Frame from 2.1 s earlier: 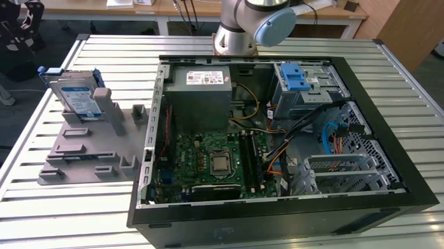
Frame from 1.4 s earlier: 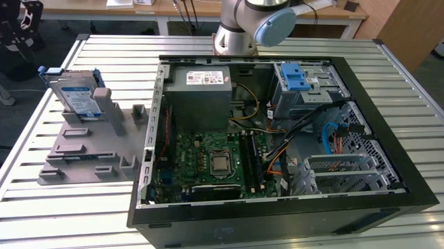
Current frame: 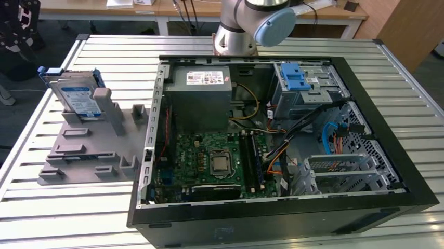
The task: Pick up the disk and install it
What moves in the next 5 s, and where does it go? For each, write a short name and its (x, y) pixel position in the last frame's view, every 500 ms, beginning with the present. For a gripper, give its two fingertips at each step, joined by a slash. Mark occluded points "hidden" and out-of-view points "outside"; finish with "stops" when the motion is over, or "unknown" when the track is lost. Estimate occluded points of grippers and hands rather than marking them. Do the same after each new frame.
gripper: (33, 62)/(32, 62) (32, 62)/(32, 62) (35, 62)/(34, 62) (38, 60)/(38, 60) (39, 60)/(39, 61) (41, 60)/(38, 62) (45, 57)/(34, 67) (47, 58)/(35, 70) (53, 60)/(43, 72) (55, 62)/(45, 74) (57, 63)/(45, 77)

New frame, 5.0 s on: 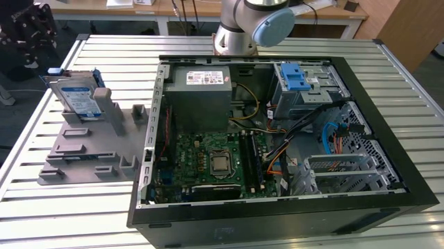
gripper: (57, 63)/(45, 77) (59, 67)/(48, 81) (61, 70)/(50, 84) (63, 73)/(53, 87) (65, 76)/(55, 90) (67, 79)/(57, 93) (67, 82)/(60, 94) stops

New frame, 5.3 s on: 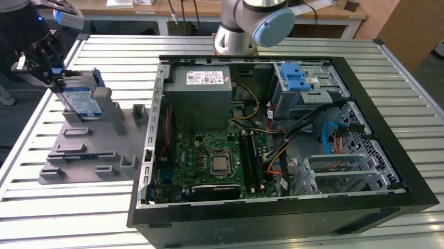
hard disk in blue caddy: (78, 94) (77, 94) (77, 93) (76, 90) (75, 88) (74, 86) (73, 84) (72, 81) (71, 80) stops
gripper: (66, 84)/(60, 94) (66, 85)/(61, 93) (64, 83)/(60, 91) (62, 79)/(57, 88) (61, 77)/(56, 85) (59, 75)/(54, 83) (57, 72)/(52, 80) (55, 69)/(50, 77) (54, 67)/(49, 76) stops

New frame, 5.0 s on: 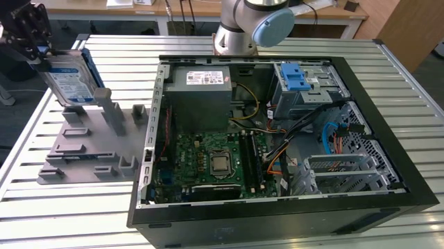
hard disk in blue caddy: (70, 77) (70, 76) (69, 75) (67, 73) (67, 70) (66, 67) (65, 65) (63, 62) (62, 61) (61, 59) (60, 56)
gripper: (53, 65)/(47, 73) (52, 64)/(47, 73) (52, 63)/(46, 72) (50, 60)/(44, 68) (48, 56)/(42, 64) (46, 53)/(40, 62) (44, 50)/(38, 59) (43, 48)/(37, 56) (42, 47)/(36, 55) (40, 44)/(34, 52) (38, 41)/(32, 49)

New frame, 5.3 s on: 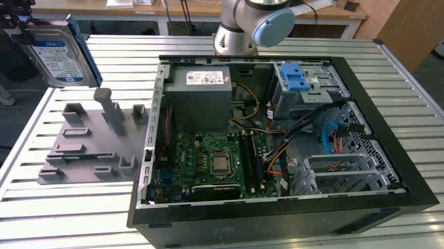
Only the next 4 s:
hard disk in blue caddy: (59, 54) (56, 48) (54, 43) (51, 38) (48, 33) (49, 33) (49, 30) (45, 23) (40, 20)
gripper: (37, 38)/(30, 47) (33, 32)/(26, 41) (29, 26)/(22, 34) (24, 19)/(17, 27) (21, 14)/(14, 23) (22, 14)/(14, 22) (25, 14)/(17, 22) (17, 3)/(9, 11) outside/(2, 3)

